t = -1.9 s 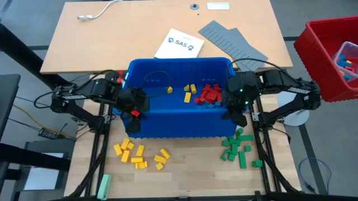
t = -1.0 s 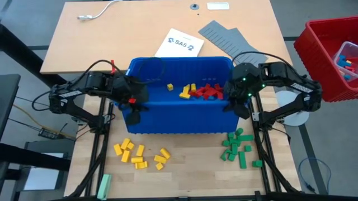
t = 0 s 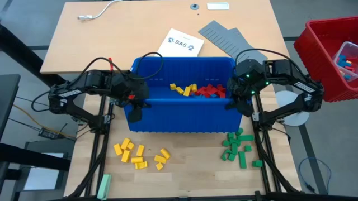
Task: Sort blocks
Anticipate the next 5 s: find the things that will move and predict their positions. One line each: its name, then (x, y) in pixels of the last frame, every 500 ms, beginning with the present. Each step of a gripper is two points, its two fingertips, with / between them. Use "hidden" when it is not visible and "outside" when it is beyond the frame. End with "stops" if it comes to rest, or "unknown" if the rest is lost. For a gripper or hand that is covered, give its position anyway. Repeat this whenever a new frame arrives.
yellow cube: (173, 87) (172, 82) (171, 78) (171, 78) (171, 78) (171, 78) (171, 78) (171, 78) (171, 78) hidden hidden
yellow block: (180, 90) (178, 86) (178, 82) (178, 82) (178, 82) (178, 82) (178, 82) (178, 82) (178, 82) hidden hidden
yellow rectangular block: (187, 91) (186, 87) (185, 84) stops
small yellow block: (191, 87) (189, 83) (187, 78) stops
yellow cylinder block: (195, 88) (192, 84) (192, 79) stops
pile of red blocks: (210, 91) (208, 88) (205, 84) stops
robot's left gripper: (151, 101)/(151, 104) (152, 106)/(152, 109) (155, 119)/(155, 122) (157, 125)/(157, 129) (163, 121)/(162, 130) (160, 85)/(162, 94) (161, 83)/(164, 91) (163, 80)/(166, 88) (171, 80)/(175, 85) (170, 74)/(177, 76) (170, 77)/(177, 79)
robot's right gripper: (225, 106)/(224, 103) (222, 111)/(222, 108) (220, 120)/(220, 118) (219, 128)/(219, 124) (216, 129)/(216, 120) (204, 86)/(207, 77) (199, 92)/(203, 85) (195, 89)/(199, 83) (198, 81)/(202, 75) (205, 76)/(209, 69) (204, 79)/(208, 72)

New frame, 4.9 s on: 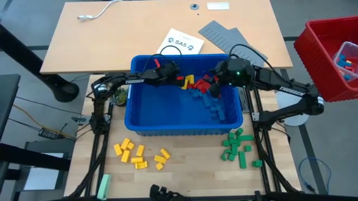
robot's left gripper: (171, 77)/(177, 78) (167, 78)/(173, 78) (169, 79)/(176, 79) (164, 83)/(170, 84) (172, 77)/(177, 80) (172, 76)/(177, 79) (171, 83)/(176, 86) (171, 84)/(174, 89) (169, 82)/(171, 89) (169, 85)/(170, 91) (170, 90)/(171, 95)

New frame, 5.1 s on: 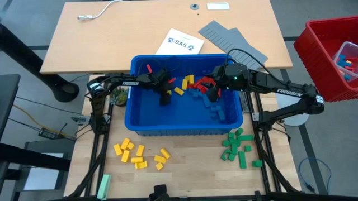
yellow cube: (169, 92) (167, 84) (158, 111) (147, 151) hidden (153, 154) (156, 151) stops
robot's left gripper: (170, 90)/(170, 95) (168, 84)/(169, 88) (160, 108)/(160, 112) (148, 152)/(149, 157) (143, 149)/(145, 155) (144, 147)/(147, 154) (148, 144)/(151, 152) (158, 97)/(162, 106) (173, 69)/(178, 77) (180, 82)/(181, 88) (179, 87)/(177, 93)

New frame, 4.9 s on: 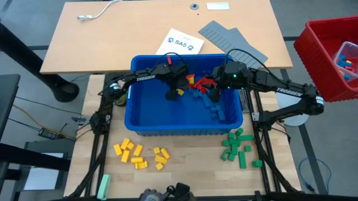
yellow block: (179, 91) (179, 91) (181, 86) (182, 83) (177, 96) (168, 128) hidden hidden hidden hidden hidden
robot's left gripper: (179, 86)/(177, 92) (179, 88)/(177, 94) (176, 89)/(175, 93) (181, 79)/(180, 84) (175, 89)/(175, 94) (165, 124)/(164, 130) (157, 148)/(159, 154) (145, 150)/(149, 154) (145, 150)/(149, 154) (148, 151)/(152, 156) (149, 150)/(154, 154)
robot's right gripper: (202, 84)/(205, 77) (202, 84)/(205, 77) (202, 84)/(205, 77) (203, 85)/(206, 78) (203, 85)/(206, 78) (201, 91)/(204, 84) (200, 101)/(202, 93) (201, 104)/(201, 96) stops

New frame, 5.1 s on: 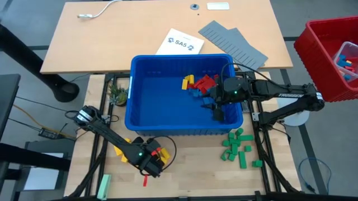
robot's left gripper: (150, 149)/(155, 154) (151, 147)/(157, 153) (160, 130)/(166, 138) (168, 82)/(176, 91) (171, 67)/(177, 74) (180, 73)/(187, 77) (186, 81)/(192, 83) (182, 79)/(189, 82) (182, 80)/(189, 82) (183, 80)/(187, 82) (191, 71)/(195, 74)
robot's right gripper: (201, 105)/(202, 97) (201, 105)/(202, 97) (200, 101)/(201, 92) (197, 97)/(198, 88) (200, 99)/(201, 90) (201, 90)/(203, 82) (202, 88)/(204, 80) (202, 88)/(204, 80) (202, 88)/(204, 80) (202, 89)/(204, 80) (205, 92)/(206, 83)

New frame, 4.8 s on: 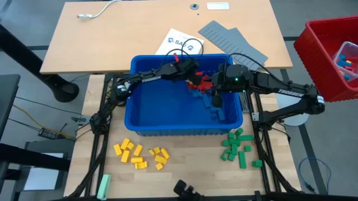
yellow rectangular block: (188, 80) hidden hidden (159, 143) hidden hidden (142, 151) stops
robot's left gripper: (188, 73)/(193, 75) (182, 78)/(186, 82) (166, 115)/(168, 121) (151, 148)/(154, 154) (137, 150)/(142, 153) (135, 146)/(140, 148) (132, 147)/(139, 151) (144, 135)/(151, 142) (159, 88)/(167, 95) (182, 69)/(189, 73) (195, 71)/(202, 75)
robot's right gripper: (202, 89)/(204, 81) (208, 93)/(209, 85) (208, 93)/(209, 85) (207, 92)/(208, 84) (204, 90)/(205, 82) (204, 90)/(206, 82) (204, 90)/(206, 82) (204, 87)/(205, 79) (206, 80)/(208, 72) (211, 67)/(215, 59) (212, 67)/(216, 59)

